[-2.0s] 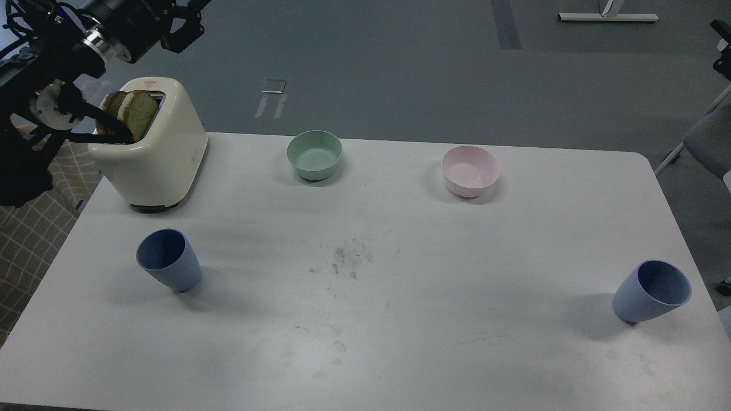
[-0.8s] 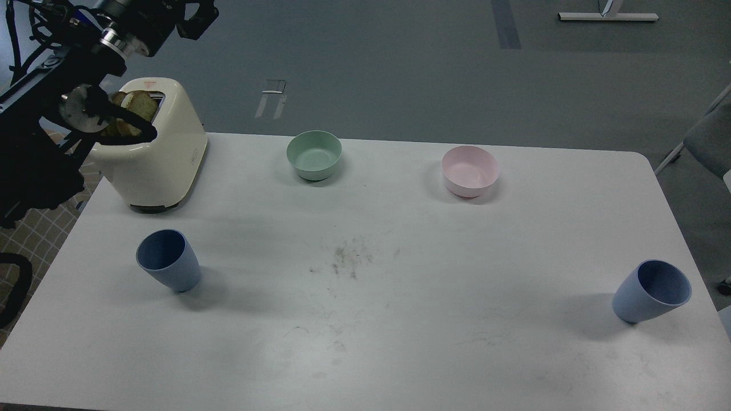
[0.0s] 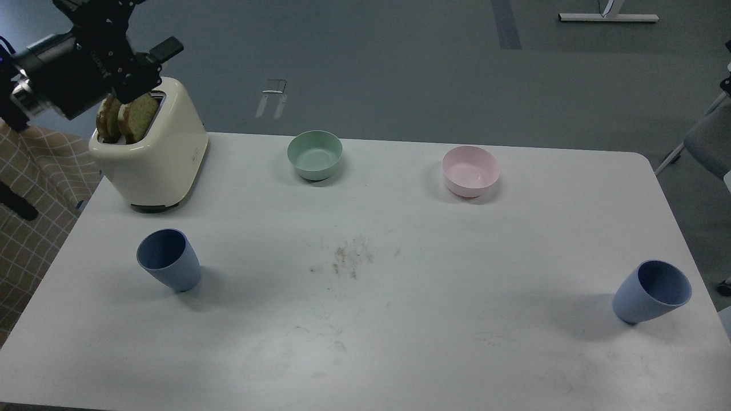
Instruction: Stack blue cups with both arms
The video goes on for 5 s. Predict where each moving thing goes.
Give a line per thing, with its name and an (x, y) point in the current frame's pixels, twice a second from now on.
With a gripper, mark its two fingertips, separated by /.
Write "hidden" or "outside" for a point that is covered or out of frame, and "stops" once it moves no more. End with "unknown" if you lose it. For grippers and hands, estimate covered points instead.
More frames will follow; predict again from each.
blue cup: (170, 259) (170, 259) (170, 259) (170, 259) (181, 244) (195, 226) (299, 228) (361, 248) (379, 278) (383, 287) (383, 287)
robot's left gripper: outside/(176, 38) (181, 149)/(148, 142) (189, 247)/(161, 218) (187, 263)/(170, 245) (185, 260)/(181, 256) (199, 240)/(197, 238) (344, 221)/(343, 218) (374, 272)/(373, 267) (387, 299)/(385, 290) (385, 321)/(377, 279) (433, 202)/(406, 158)

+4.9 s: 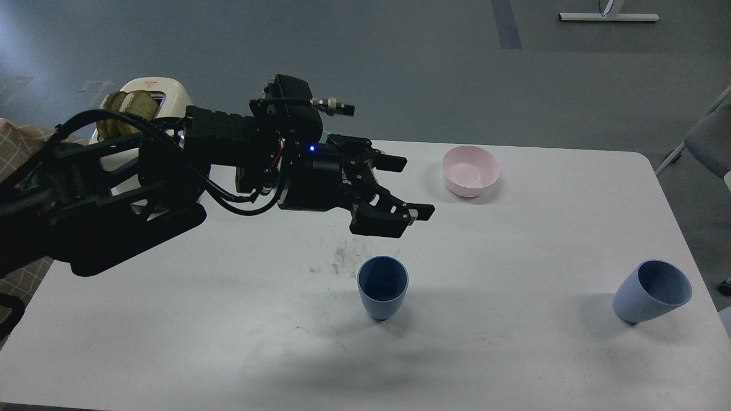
blue cup: (651, 291) (651, 291) (651, 291) (651, 291) (651, 291) (651, 291) (651, 291) (649, 294) (641, 237) (531, 180) (431, 156)
robot's left gripper: (426, 232)/(403, 183) (322, 13)/(304, 35) outside/(148, 27) (104, 11)/(148, 58) (112, 11)/(156, 58) (117, 14)/(160, 61) (119, 15)/(161, 62) (119, 20)/(161, 66) (120, 21)/(161, 67) (116, 14)/(158, 61) (116, 12)/(158, 59)
robot's right gripper: outside outside outside (695, 122)/outside (661, 215)/(709, 227) (658, 258)/(699, 269) (665, 279)/(698, 288) (677, 291)/(677, 291) (676, 256)/(676, 256) (550, 159)/(550, 159) (448, 145)/(448, 145)

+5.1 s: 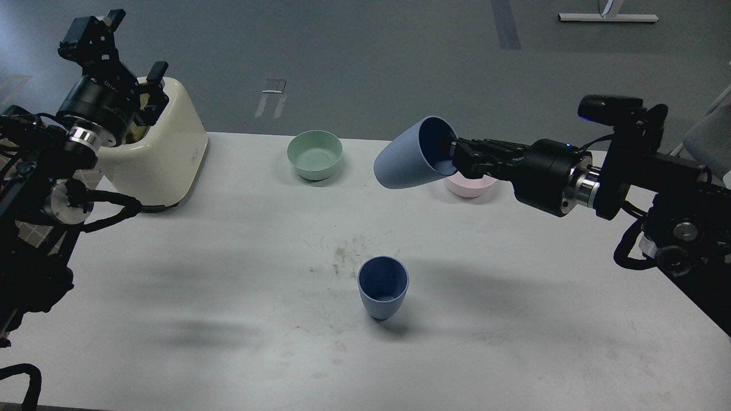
blue cup: (417, 153) (401, 189) (408, 193) (404, 221) (399, 232) (395, 244) (395, 247) (395, 255) (376, 271) (383, 277) (377, 278)
robot's right gripper: (441, 142)/(441, 142) (422, 175)/(422, 175) (427, 177)/(427, 177) (422, 206)/(422, 206) (413, 224)/(413, 224) (414, 228)/(414, 228) (413, 231)/(415, 230) (414, 240)/(417, 238) (404, 245)/(430, 234) (390, 183)/(428, 177) outside

